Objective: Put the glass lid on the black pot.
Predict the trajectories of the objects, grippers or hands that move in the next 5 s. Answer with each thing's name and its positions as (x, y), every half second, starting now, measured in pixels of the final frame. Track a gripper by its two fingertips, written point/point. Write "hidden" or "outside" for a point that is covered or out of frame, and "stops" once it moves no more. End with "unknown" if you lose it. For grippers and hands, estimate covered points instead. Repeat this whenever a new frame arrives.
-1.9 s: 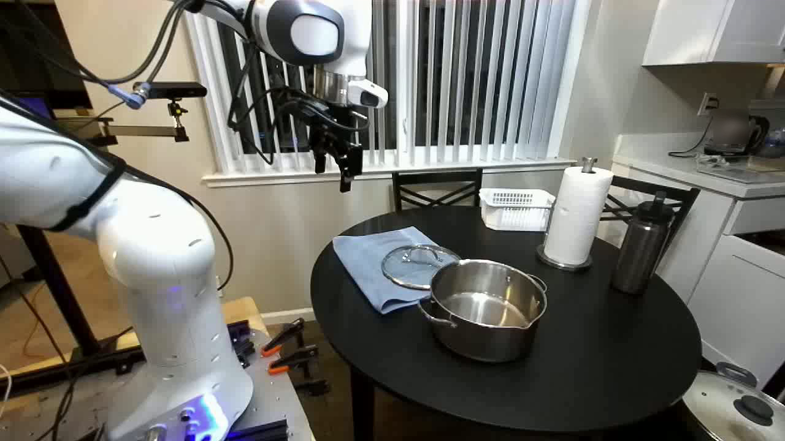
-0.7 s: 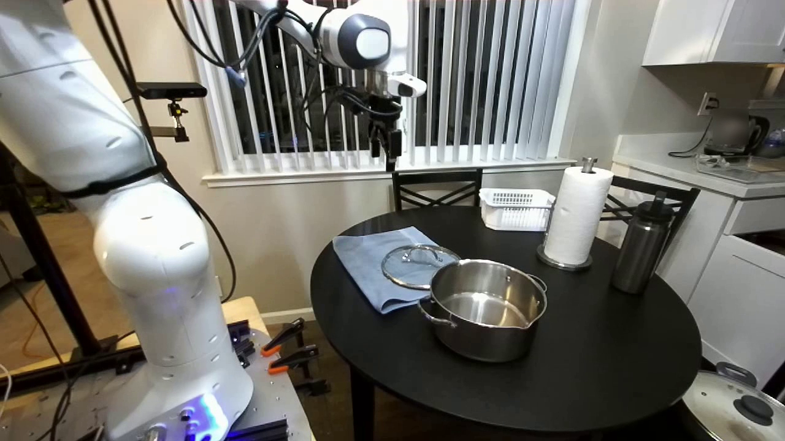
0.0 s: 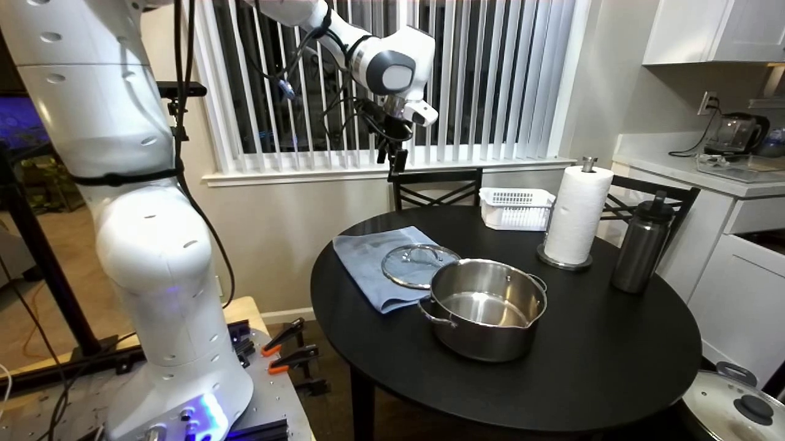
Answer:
glass lid: (421, 266) (421, 266) (421, 266) (421, 266) (421, 266) (421, 266) (421, 266) (421, 266) (421, 266) (422, 264) (424, 244)
gripper: (391, 181)/(381, 165) (395, 186)/(388, 169) (402, 205)/(404, 188) (403, 236)/(412, 221) (415, 247)/(423, 234) (412, 249)/(418, 239) (419, 257)/(425, 247) (421, 258)/(427, 247) (422, 258)/(425, 253) (423, 254)/(424, 251) (422, 241)/(422, 238)

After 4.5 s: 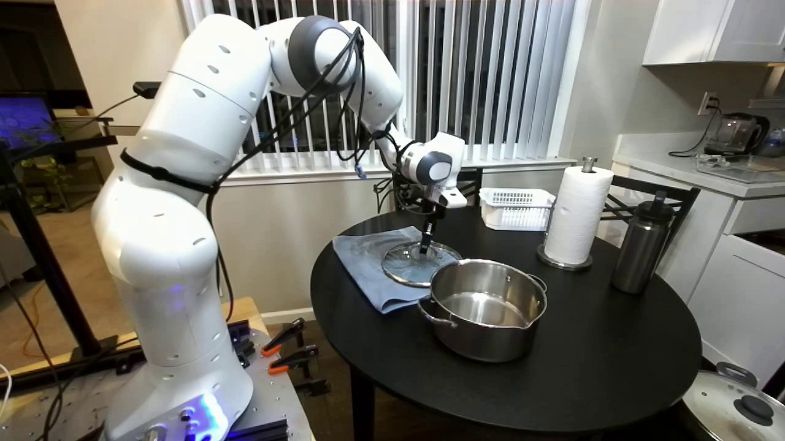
glass lid: (422, 263) (424, 243) (427, 222) (433, 215) (449, 236) (465, 256) (474, 269) (477, 275) (480, 281) (480, 288) (485, 286)
gripper: (423, 253)/(424, 251) (422, 240)/(422, 237) (424, 211)/(424, 208) (434, 202)/(434, 198) (461, 227)/(463, 224) (471, 251)/(475, 248) (470, 256)/(475, 253) (476, 263)/(482, 261) (476, 266)/(482, 264) (475, 274)/(482, 272) (483, 271)/(489, 270)

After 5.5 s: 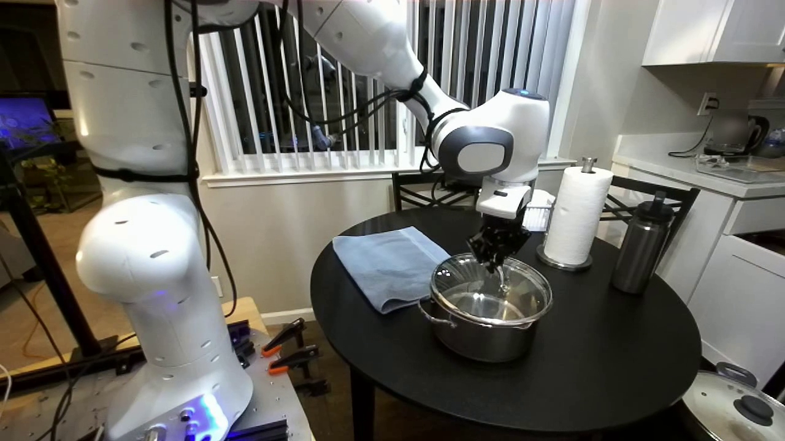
glass lid: (492, 287) (493, 288) (493, 288) (490, 286) (479, 285) (475, 285) (476, 282) stops
gripper: (489, 272)/(496, 271) (489, 270)/(496, 268) (489, 274)/(495, 272) (488, 272)/(494, 270) (472, 270)/(478, 269) (468, 269)/(474, 269) (470, 266)/(475, 265) (470, 266)/(476, 265) (472, 263)/(477, 262) (469, 264)/(474, 262) (463, 258)/(483, 252)

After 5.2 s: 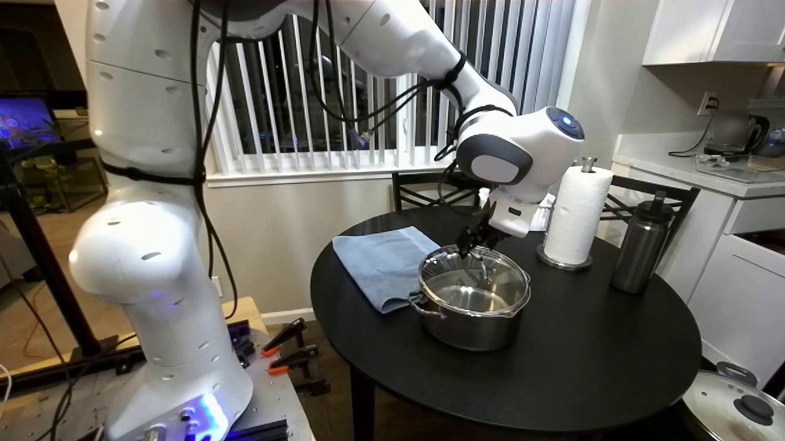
gripper: (462, 256)/(487, 249) (461, 256)/(484, 249) (466, 255)/(475, 252) (468, 256)/(473, 254) (464, 256)/(469, 254) (461, 253)/(472, 250) (457, 251)/(479, 243) (453, 256)/(480, 248) (456, 262)/(473, 257) stops

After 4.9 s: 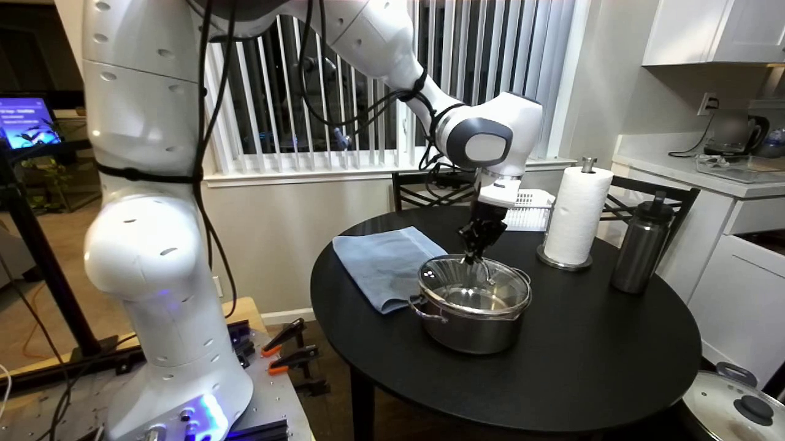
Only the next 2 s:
gripper: (469, 263)/(474, 262) (471, 260)/(476, 259) (471, 264)/(477, 262) (466, 254)/(484, 245) (459, 242)/(487, 228)

